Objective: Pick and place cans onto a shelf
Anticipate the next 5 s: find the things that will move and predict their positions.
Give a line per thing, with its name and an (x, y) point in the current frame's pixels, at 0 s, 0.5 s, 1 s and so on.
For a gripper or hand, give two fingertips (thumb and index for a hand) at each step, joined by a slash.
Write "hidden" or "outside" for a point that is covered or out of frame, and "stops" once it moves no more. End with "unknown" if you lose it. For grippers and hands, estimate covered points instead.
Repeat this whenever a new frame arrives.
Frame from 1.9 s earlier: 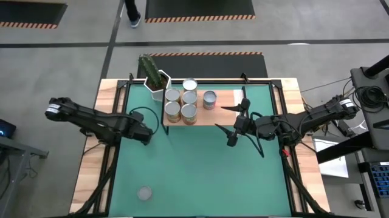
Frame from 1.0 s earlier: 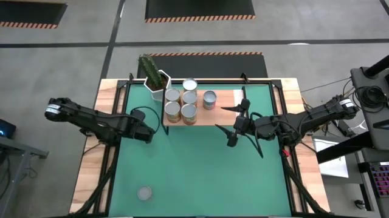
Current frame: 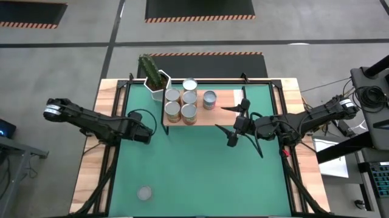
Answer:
green-labelled can: hidden hidden hidden hidden hidden hidden hidden hidden hidden (162, 156) (174, 151)
robot's left gripper: (132, 125)/(143, 129) (134, 123)/(145, 128) (131, 121)/(142, 124) (135, 123)/(141, 125) (136, 126)/(136, 126) (145, 133)/(145, 133) (139, 133)/(149, 137) (135, 132)/(149, 138) (139, 134)/(148, 138) (148, 142)/(157, 148) (168, 146)/(177, 155)
robot's right gripper: (216, 124)/(221, 109) (216, 124)/(221, 109) (216, 124)/(221, 109) (216, 124)/(221, 109) (216, 124)/(221, 109) (216, 124)/(221, 109) (216, 124)/(221, 109) (216, 124)/(221, 109) (216, 124)/(221, 109) (216, 125)/(221, 109) (224, 124)/(228, 109)

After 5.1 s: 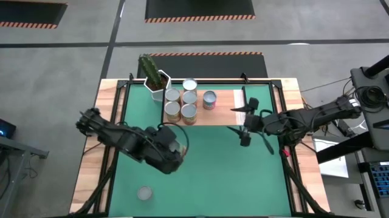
green-labelled can: (177, 150) (196, 138) (207, 126) hidden hidden hidden hidden hidden hidden hidden hidden
robot's left gripper: (170, 143)/(179, 153) (187, 132)/(196, 143) (201, 119)/(209, 131) (206, 114)/(213, 126) (207, 112)/(214, 124) (207, 110)/(214, 121) (207, 108)/(215, 120) (208, 106)/(216, 118) (210, 105)/(218, 116) (209, 102)/(218, 113) (209, 102)/(219, 115)
robot's right gripper: (227, 126)/(230, 111) (234, 129)/(236, 113) stops

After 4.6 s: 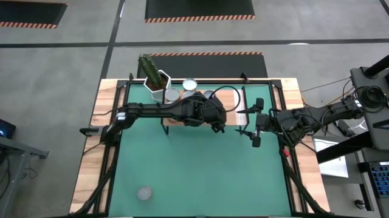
robot's left gripper: (209, 102)/(218, 114) (210, 103)/(219, 117) (196, 109)/(202, 124) (177, 122)/(180, 138) (182, 133)/(184, 152) (173, 132)/(174, 141) (168, 136)/(168, 137) stops
robot's right gripper: (235, 129)/(236, 113) (235, 129)/(236, 113) (233, 130)/(234, 115) (223, 133)/(224, 118) (213, 136)/(216, 121) (204, 123)/(205, 119) (212, 105)/(212, 105) (212, 106)/(212, 106) (210, 112)/(210, 112) (213, 112)/(213, 112) (209, 112)/(209, 112)

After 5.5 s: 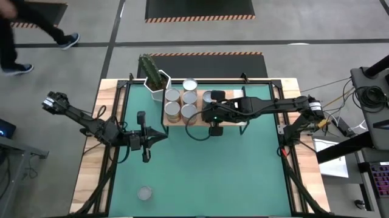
robot's left gripper: (167, 136)/(167, 136) (167, 136)/(167, 136) (167, 136)/(167, 136) (167, 136)/(167, 136) (167, 136)/(167, 136) (167, 136)/(167, 136) (167, 136)/(167, 136) (167, 136)/(167, 136) (167, 135)/(167, 135) (169, 138)/(169, 138) (172, 152)/(172, 152)
robot's right gripper: (206, 113)/(206, 113) (211, 114)/(211, 114) (219, 114)/(219, 114) (215, 116)/(215, 116) (208, 114)/(208, 114) (207, 112)/(207, 112) (206, 109)/(206, 109) (214, 98)/(214, 98) (215, 112)/(215, 112) (219, 126)/(219, 126) (224, 125)/(224, 125)

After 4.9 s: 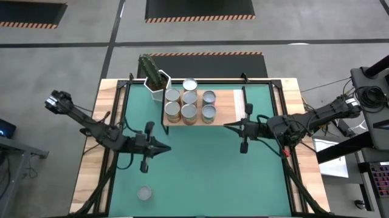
robot's left gripper: (171, 148)/(171, 148) (165, 167)/(165, 167) (154, 186)/(154, 186) (148, 189)/(149, 198) (146, 186)/(148, 203) (145, 186)/(148, 203) (142, 185)/(146, 201) (143, 184)/(147, 201) (143, 186)/(146, 199) (142, 188)/(145, 201) (150, 177)/(151, 190)
robot's right gripper: (224, 125)/(224, 125) (224, 129)/(224, 129) (225, 131)/(225, 131) (225, 131)/(225, 131) (225, 132)/(225, 132) (225, 131)/(225, 131) (225, 130)/(225, 130) (225, 130)/(225, 130) (225, 130)/(225, 130) (225, 130)/(225, 130) (230, 131)/(230, 131)

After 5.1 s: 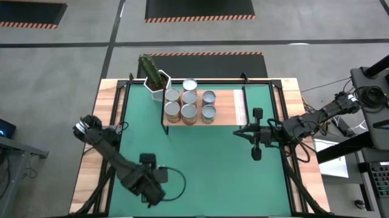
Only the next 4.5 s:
orange-labelled can: hidden hidden (200, 131) (218, 125) (231, 119) hidden hidden hidden hidden (222, 109)
passer-by's hand: outside outside outside outside outside outside outside (42, 28)/(47, 31) (32, 71)/(38, 73) (38, 105)/(45, 104)
robot's left gripper: (154, 172)/(154, 185) (176, 144)/(175, 158) (199, 123)/(198, 137) (218, 115)/(217, 130) (231, 111)/(230, 125) (231, 110)/(230, 122) (231, 110)/(230, 122) (230, 108)/(230, 121) (232, 107)/(231, 122) (228, 123)/(226, 139)
robot's right gripper: (233, 133)/(233, 133) (238, 145)/(238, 145) (242, 147)/(242, 147) (252, 148)/(252, 148) (258, 150)/(258, 150) (258, 150)/(258, 150) (258, 150)/(258, 150) (258, 149)/(258, 149) (257, 147)/(257, 147) (253, 132)/(253, 132)

